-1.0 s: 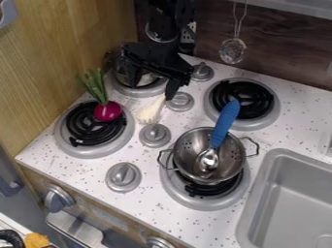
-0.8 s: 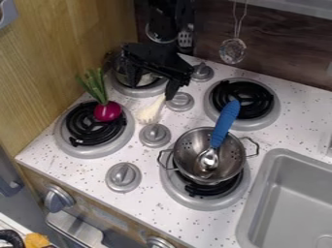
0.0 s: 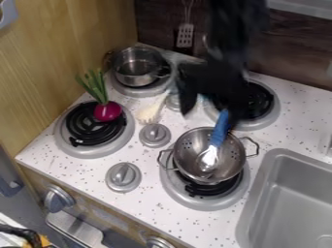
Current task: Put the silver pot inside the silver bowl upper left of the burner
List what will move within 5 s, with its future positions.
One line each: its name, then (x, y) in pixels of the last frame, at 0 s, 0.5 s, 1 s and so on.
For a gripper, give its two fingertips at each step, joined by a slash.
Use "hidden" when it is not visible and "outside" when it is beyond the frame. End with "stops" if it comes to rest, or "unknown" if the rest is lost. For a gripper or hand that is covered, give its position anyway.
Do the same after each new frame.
silver colander with handles: (209, 156) (209, 156) (209, 156) (208, 157) (205, 158) (202, 156) (198, 142) (192, 105) (166, 78) (146, 58) (143, 51)
blue-handled spoon: (219, 136) (219, 136) (218, 136) (216, 137) (211, 137) (208, 134) (205, 118) (199, 82) (185, 63) hidden hidden
black robot gripper: (184, 115)/(230, 129) (204, 166)/(244, 194) (208, 176)/(238, 209) (210, 176)/(230, 204) (214, 177)/(222, 191) (215, 176)/(220, 185) (209, 165)/(213, 172) (208, 128)/(213, 134) (176, 97)/(181, 103) (156, 78)/(161, 83) (151, 69)/(155, 74)

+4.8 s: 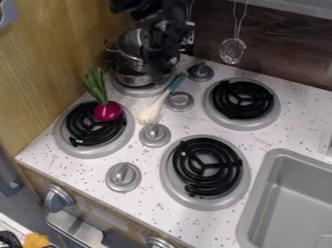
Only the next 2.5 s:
silver colander with handles: (144, 50) (142, 53) (141, 56) (140, 58) stops
black robot gripper: (152, 69)/(157, 74) (148, 70)/(153, 75) (145, 71)/(149, 76) (140, 72)/(144, 77) (136, 68)/(143, 77) (136, 66)/(146, 89)

